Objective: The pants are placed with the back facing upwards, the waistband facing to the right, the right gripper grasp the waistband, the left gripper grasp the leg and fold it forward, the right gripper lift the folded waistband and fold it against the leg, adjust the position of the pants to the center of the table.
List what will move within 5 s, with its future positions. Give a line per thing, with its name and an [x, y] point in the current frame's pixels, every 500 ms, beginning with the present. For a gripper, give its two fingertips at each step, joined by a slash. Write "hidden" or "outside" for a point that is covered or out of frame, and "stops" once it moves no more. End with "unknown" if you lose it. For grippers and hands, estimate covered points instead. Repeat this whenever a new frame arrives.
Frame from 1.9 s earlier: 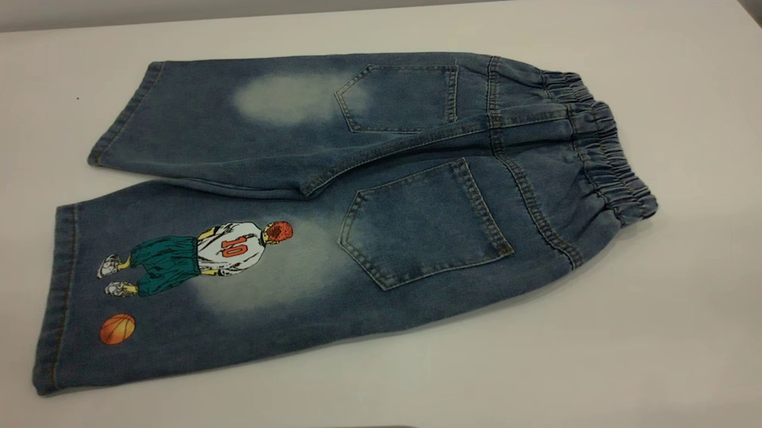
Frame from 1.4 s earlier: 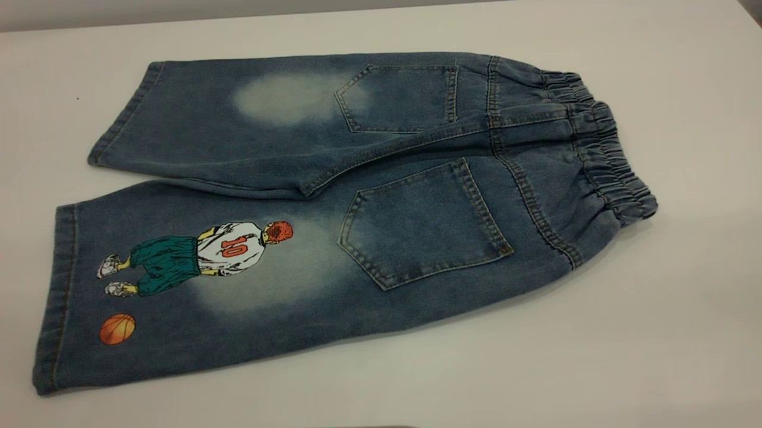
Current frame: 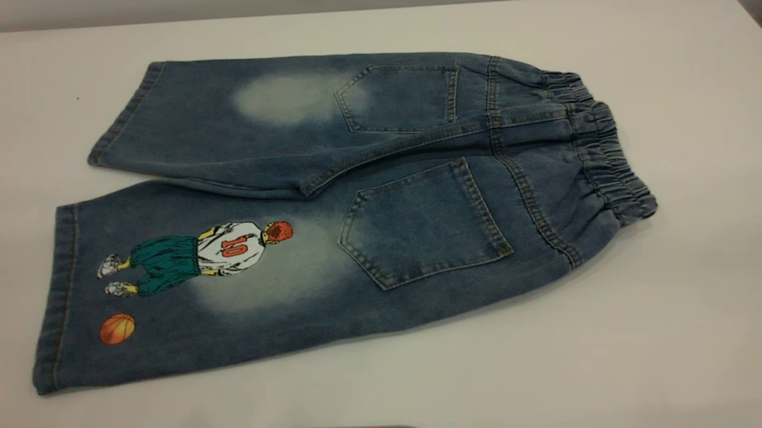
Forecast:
robot's left gripper: outside outside outside outside/[1, 78] outside/[1, 77] outside/[1, 77] outside outside outside/[39, 355] [5, 389]/[72, 376] [44, 384]/[70, 379]
robot's right gripper: outside outside [657, 128]/[710, 160] [611, 181]/[658, 213] [596, 205]/[640, 233] [589, 202]/[626, 226] [603, 212]/[606, 214] stops

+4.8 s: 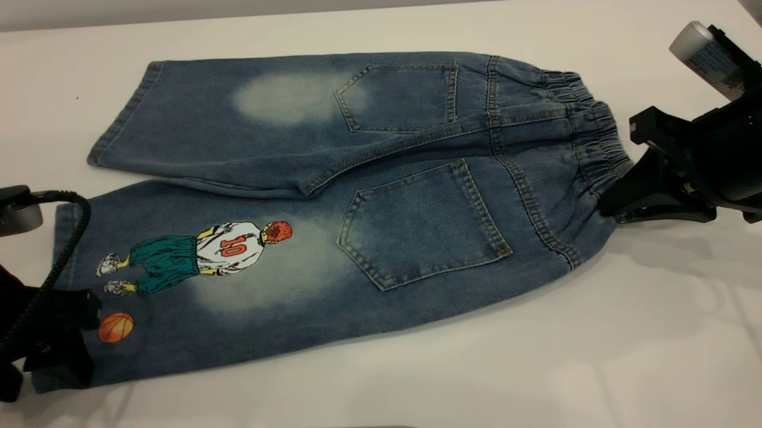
blue denim pants: [331, 207] [321, 206] [314, 146] [310, 130] [343, 99] [355, 90] [368, 81] [375, 77] [382, 78] stops
robot's left gripper: [27, 392]/[78, 383] [45, 383]/[50, 382] outside [58, 117]/[63, 116] [135, 38]/[139, 37] [173, 55]/[177, 55] [183, 34]/[187, 34] [205, 36]/[208, 37] [206, 8]/[222, 12] [193, 14]/[228, 28] [163, 76]/[202, 83]
robot's right gripper: [602, 211]/[605, 213] [595, 202]/[598, 204] [599, 59]/[602, 61] [587, 53]/[590, 55] [587, 32]/[590, 35] [633, 60]/[635, 62] [617, 12]/[620, 14] [574, 33]/[576, 35] [567, 16]/[592, 39] outside/[637, 19] [618, 37]/[647, 71]

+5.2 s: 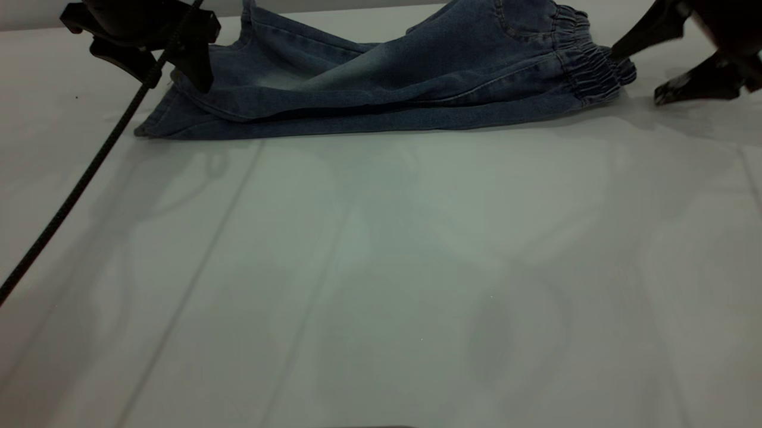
blue denim pants: [386, 74] [373, 73] [354, 72] [355, 71] [371, 70] [368, 70] [351, 75] [330, 83] [325, 90] [296, 104] [286, 104]
robot's left gripper: [169, 79]/[208, 84] [177, 75]/[216, 79] [249, 50]/[287, 57] [288, 44]/[325, 51] [335, 92]/[371, 101] [234, 37]/[272, 43] [211, 100]/[247, 106] [177, 34]/[215, 43] outside outside outside
robot's right gripper: [610, 67]/[640, 99] [565, 61]/[590, 91] [554, 76]/[559, 82] [555, 40]/[558, 43] outside outside outside outside outside [236, 24]/[255, 26] [275, 30]/[321, 43]

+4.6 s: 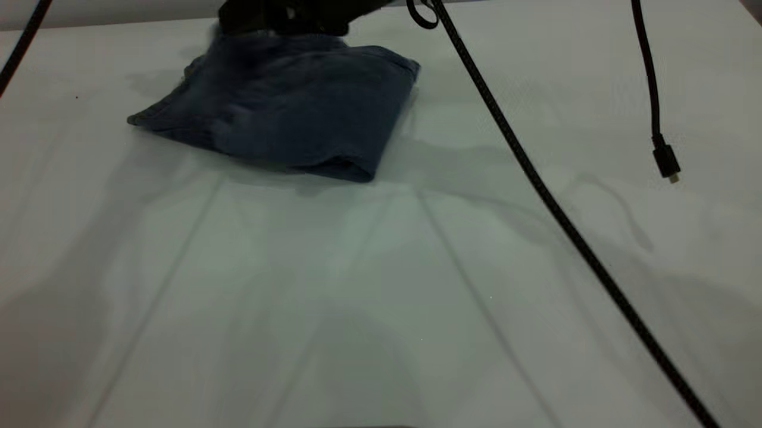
blue denim pants: [289, 107] [285, 103] [285, 102] [295, 111] [319, 117] [336, 121] stops
robot's left gripper: outside outside [249, 43]/[263, 62] [283, 118]/[293, 141] [336, 134]/[361, 156] [319, 16]/[348, 39] outside outside outside outside outside
robot's right gripper: [231, 26]/[263, 31] [312, 31]/[355, 42] [480, 19]/[524, 23] [489, 32]/[534, 35] [498, 32]/[543, 32] outside outside outside outside outside outside

